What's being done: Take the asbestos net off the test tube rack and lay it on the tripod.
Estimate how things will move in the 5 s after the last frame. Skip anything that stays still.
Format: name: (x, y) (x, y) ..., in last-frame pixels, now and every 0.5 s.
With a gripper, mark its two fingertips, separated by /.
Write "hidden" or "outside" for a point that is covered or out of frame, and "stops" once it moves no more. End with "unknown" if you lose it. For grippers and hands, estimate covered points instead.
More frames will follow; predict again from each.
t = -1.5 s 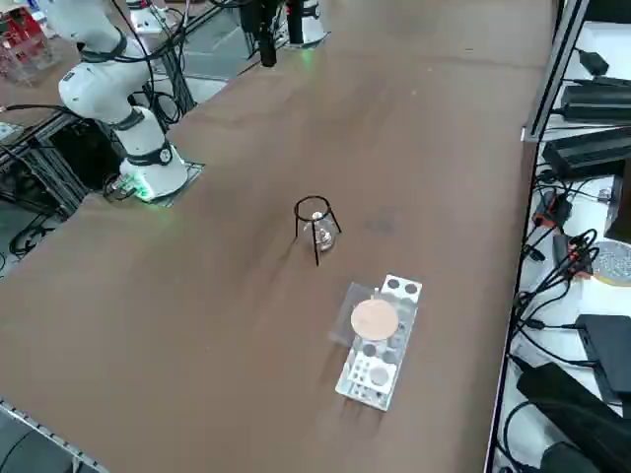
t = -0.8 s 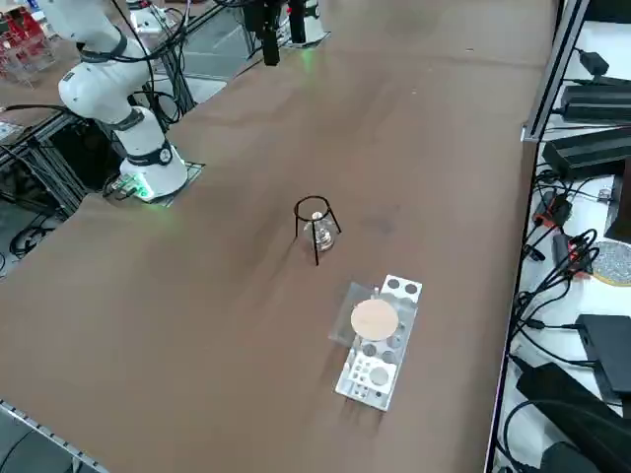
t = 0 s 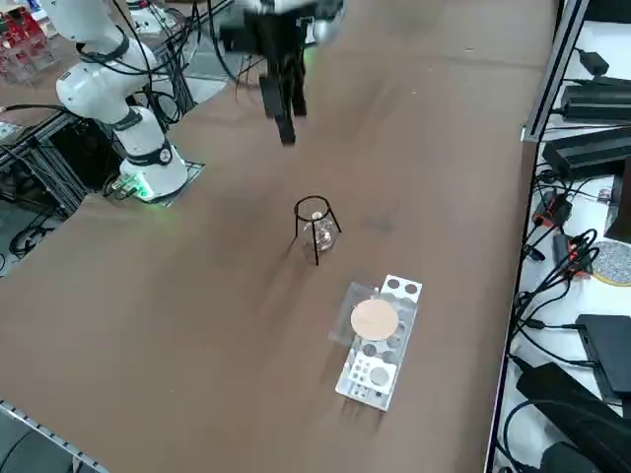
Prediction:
asbestos net: (374, 319) (374, 319) (374, 319) (374, 319) (374, 319) (374, 319) (374, 319) (374, 319) (377, 321) (367, 299) (345, 255)
gripper: (288, 141)/(300, 114) (295, 205)/(289, 180) (306, 256)/(283, 241) (326, 287)/(297, 280) (342, 301)/(311, 296) (354, 304)/(324, 302) (360, 308)/(332, 307) (362, 313)/(341, 313) (356, 314)/(353, 314) (350, 293)/(350, 293) (330, 235)/(329, 235)

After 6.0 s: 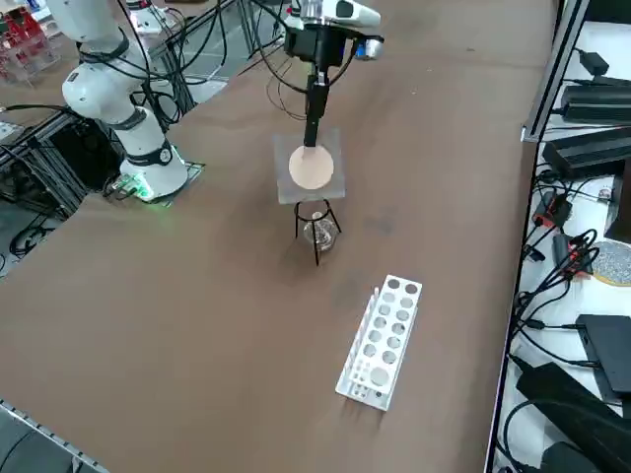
asbestos net: (311, 167) (306, 176) (301, 185) (300, 188) (302, 192) (305, 197) (305, 201) (305, 204) stops
gripper: (308, 146)/(308, 146) (309, 155)/(309, 155) (306, 168)/(306, 168) (306, 174)/(306, 174) (310, 178)/(310, 178) (311, 183)/(311, 183) (310, 185)/(311, 186) (309, 188)/(310, 190) (309, 184)/(312, 192) (314, 170)/(320, 189) (324, 142)/(327, 159)

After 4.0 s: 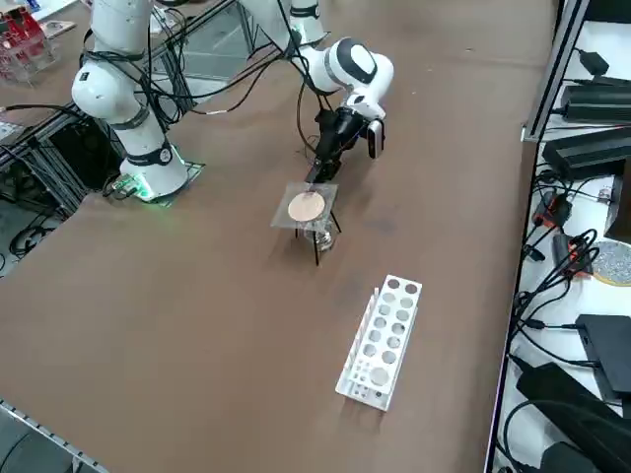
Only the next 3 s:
gripper: (309, 184)/(312, 192) (314, 170)/(320, 189) (324, 142)/(327, 159) (330, 95)/(335, 109) (316, 72)/(327, 78) (293, 52)/(314, 43) (303, 44)/(327, 24)

